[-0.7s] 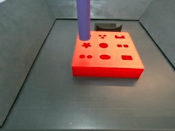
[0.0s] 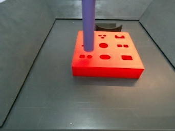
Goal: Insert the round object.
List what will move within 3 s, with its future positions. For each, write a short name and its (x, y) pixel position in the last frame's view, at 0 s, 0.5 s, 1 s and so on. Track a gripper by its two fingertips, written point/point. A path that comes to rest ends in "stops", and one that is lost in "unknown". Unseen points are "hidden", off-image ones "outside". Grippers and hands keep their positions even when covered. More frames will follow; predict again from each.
purple cylinder peg: (89, 24) (96, 22) (100, 22) (104, 23) (106, 25) (106, 29) (106, 32)
robot gripper: outside (90, 2)/(104, 2) (94, 4)/(108, 4) (99, 5)/(112, 5) (102, 9)/(114, 9) (102, 17)/(114, 17) (102, 22)/(114, 22)

